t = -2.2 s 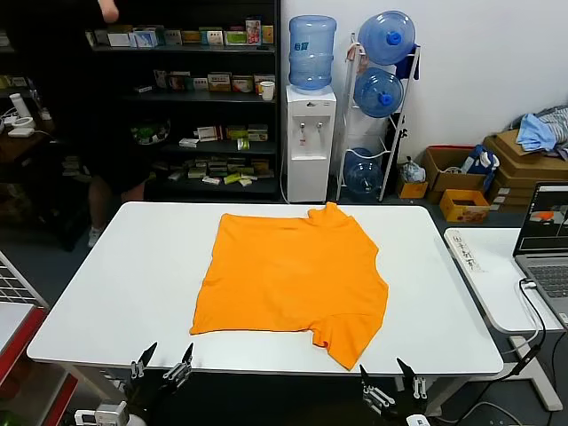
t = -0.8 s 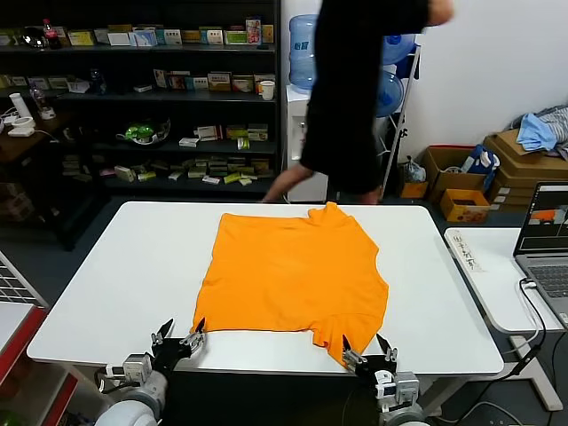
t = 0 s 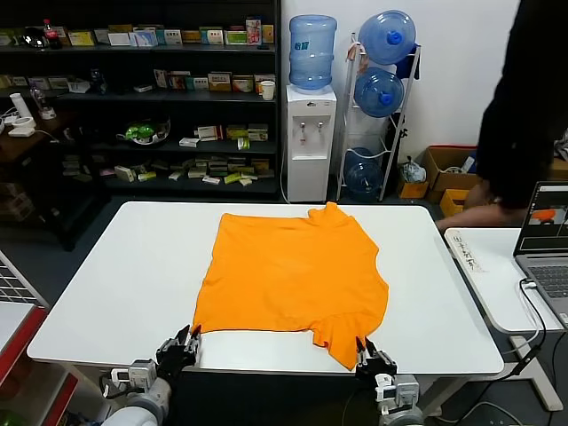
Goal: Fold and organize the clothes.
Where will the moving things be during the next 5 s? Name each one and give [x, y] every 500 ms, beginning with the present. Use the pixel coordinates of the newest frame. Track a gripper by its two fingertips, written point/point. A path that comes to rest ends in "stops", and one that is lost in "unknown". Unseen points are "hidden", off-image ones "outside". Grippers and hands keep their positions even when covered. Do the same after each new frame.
orange T-shirt: [294, 279] [294, 282] [295, 296] [296, 289] [296, 277] [296, 277] [296, 277] [296, 277] [296, 277] [296, 280] [295, 297]
robot's left gripper: [188, 321]/[201, 321] [192, 323]/[194, 323] [178, 338]/[180, 338] [188, 309]/[190, 309] [199, 282]/[201, 282] [190, 278]/[206, 277] [183, 303]/[215, 302] [182, 303]/[214, 302] [193, 303]/[211, 302] [199, 305]/[202, 305] [187, 324]/[189, 324]
robot's right gripper: [366, 336]/[361, 336] [371, 336]/[368, 336] [386, 358]/[383, 358] [379, 308]/[376, 308] [370, 280]/[367, 280] [381, 275]/[360, 275] [401, 306]/[367, 308] [400, 317]/[367, 317] [394, 320]/[377, 320] [392, 325]/[389, 325] [403, 347]/[400, 347]

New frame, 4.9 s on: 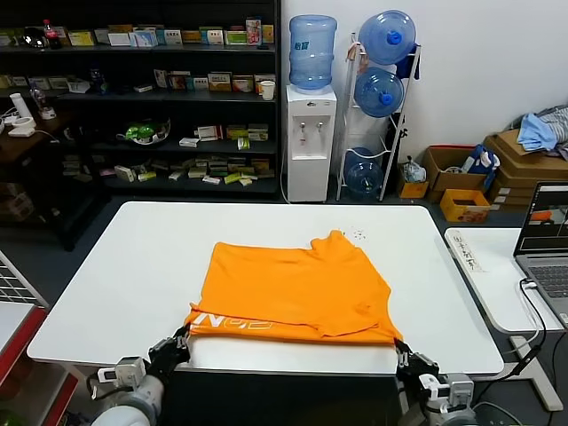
orange T-shirt: [295, 292] [295, 305] [295, 307] [295, 307] [295, 307] [295, 307] [295, 307] [295, 307] [295, 309] [296, 315] [297, 319]
robot's left gripper: [189, 318]/[191, 318] [182, 337]/[190, 336] [163, 285]/[191, 284] [183, 253]/[212, 251] [196, 250]/[223, 248] [199, 249]/[226, 248] [205, 251]/[224, 250] [214, 250]/[218, 250] [211, 245]/[213, 245] [206, 255]/[208, 255] [213, 276]/[215, 276]
robot's right gripper: [401, 341]/[398, 341] [410, 347]/[399, 347] [417, 277]/[386, 277] [386, 242]/[356, 240] [367, 245]/[339, 244] [362, 249]/[335, 248] [354, 251]/[341, 251] [349, 248]/[347, 248] [357, 245]/[354, 245] [369, 267]/[367, 267] [381, 287]/[378, 287]

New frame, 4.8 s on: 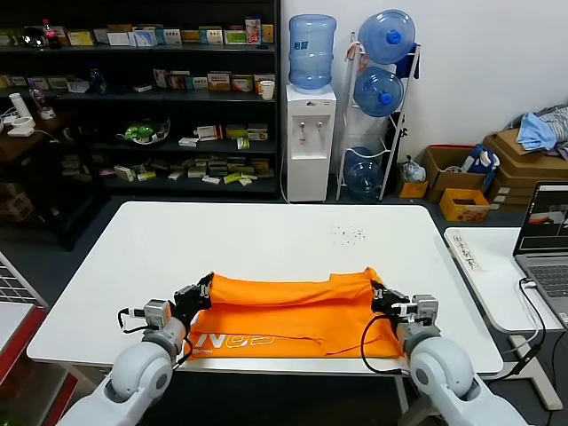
orange T-shirt: [296, 318] [298, 322] [298, 325] [298, 325] [297, 324] [295, 322] [271, 319] [212, 313] [184, 309] [202, 311] [216, 311]
robot's left gripper: [212, 269]/[214, 269] [215, 284]/[218, 285] [198, 293]/[220, 295] [189, 307]/[222, 308] [196, 315]/[214, 314] [205, 315]/[207, 315] [178, 288]/[181, 288] [90, 270]/[93, 270] [128, 279]/[131, 279] [207, 288]/[209, 287] [238, 286]/[241, 286]
robot's right gripper: [377, 281]/[374, 281] [388, 293]/[380, 293] [412, 298]/[382, 298] [429, 305]/[393, 303] [434, 307]/[397, 304] [435, 307]/[398, 303] [430, 302]/[394, 298] [423, 295]/[387, 292] [424, 301]/[388, 297] [428, 309]/[393, 304] [429, 309]/[393, 304]

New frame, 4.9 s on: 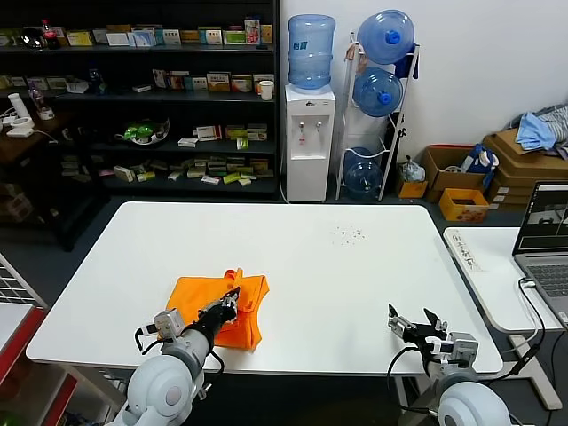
orange T-shirt: [216, 311] [217, 311] [218, 311] [218, 311] [218, 311] [219, 311] [220, 310] [200, 298] [114, 286] [133, 289] [233, 301]
robot's left gripper: [235, 285]/[238, 285] [238, 288]/[250, 285] [170, 285]/[200, 283] [147, 294]/[178, 294] [153, 299]/[182, 298] [169, 299]/[183, 299] [179, 293]/[181, 293] [172, 265]/[175, 265] [91, 249]/[93, 250] [136, 260]/[138, 261] [267, 280]/[269, 279]
robot's right gripper: [429, 309]/[393, 304] [426, 309]/[391, 304] [422, 309]/[387, 304] [424, 309]/[389, 305] [424, 310]/[389, 305] [425, 310]/[390, 305] [424, 311]/[389, 306] [418, 309]/[383, 304] [418, 308]/[384, 303] [424, 312]/[389, 306] [430, 325]/[395, 317]

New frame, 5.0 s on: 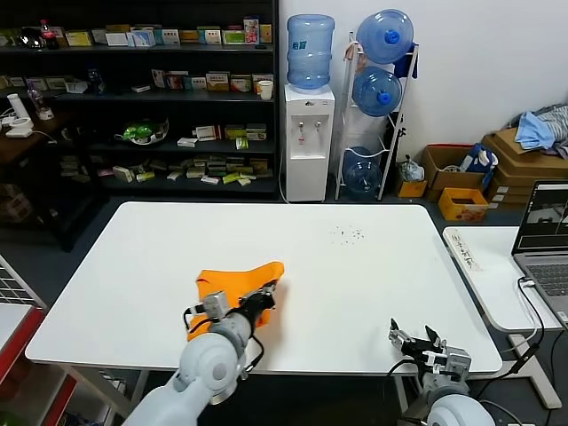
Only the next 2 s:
orange T-shirt: [233, 301] [275, 301] [283, 304] stops
robot's left gripper: [267, 280]/[269, 279] [315, 279]/[317, 279] [299, 261]/[316, 259] [192, 283]/[225, 284] [129, 300]/[166, 302]
robot's right gripper: [430, 325]/[395, 317] [428, 326]/[393, 318] [432, 286]/[396, 284] [442, 281]/[402, 285] [464, 290]/[421, 293]

